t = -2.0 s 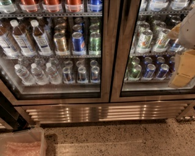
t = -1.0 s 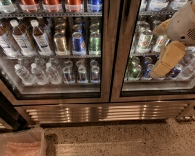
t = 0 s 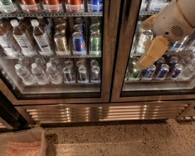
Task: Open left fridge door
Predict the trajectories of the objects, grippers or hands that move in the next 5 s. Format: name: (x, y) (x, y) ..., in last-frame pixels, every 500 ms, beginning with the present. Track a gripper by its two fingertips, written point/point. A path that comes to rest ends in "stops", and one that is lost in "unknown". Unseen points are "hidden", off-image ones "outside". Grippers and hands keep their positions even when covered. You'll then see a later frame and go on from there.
robot gripper: (142, 26)/(137, 66) (135, 19)/(130, 60) (130, 16)/(124, 56) (127, 11)/(119, 52) (126, 8)/(116, 49) (121, 7)/(112, 49) (118, 5)/(107, 48) (116, 6)/(104, 47) (115, 7)/(103, 48) (113, 9)/(102, 40) (112, 14)/(103, 32)

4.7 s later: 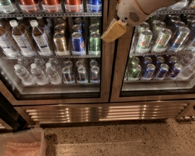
robot gripper: (113, 10)/(101, 37) (111, 16)/(104, 29) (111, 18)/(106, 26) (111, 18)/(107, 25) (112, 18)/(108, 24) stops

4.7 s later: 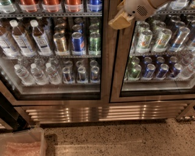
steel-framed glass fridge door: (57, 51) (57, 51) (57, 52) (57, 53) (57, 53) (56, 54) (56, 55) (56, 56) (56, 57) stops
robot gripper: (112, 18)/(109, 23) (112, 18)/(109, 23) (112, 19)/(109, 24) (112, 21)/(109, 26) (111, 24)/(109, 28) (111, 26)/(108, 31) (111, 29)/(108, 34) (112, 32)/(109, 36) (112, 32)/(109, 37) (112, 34)/(110, 39) (115, 36)/(116, 39)

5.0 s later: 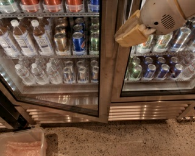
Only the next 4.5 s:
steel-framed glass fridge door: (55, 58) (55, 58) (54, 58) (54, 59) (54, 59) (52, 61) (48, 65) (39, 73) (20, 100) (8, 122)
robot gripper: (115, 36)/(116, 39) (115, 36)/(115, 40) (114, 38)/(114, 42) (114, 41)/(114, 44) (113, 43)/(114, 47) (119, 49)/(120, 54) (129, 51)/(131, 56) (135, 49)/(137, 55) (135, 46)/(138, 60) (135, 43)/(138, 65)

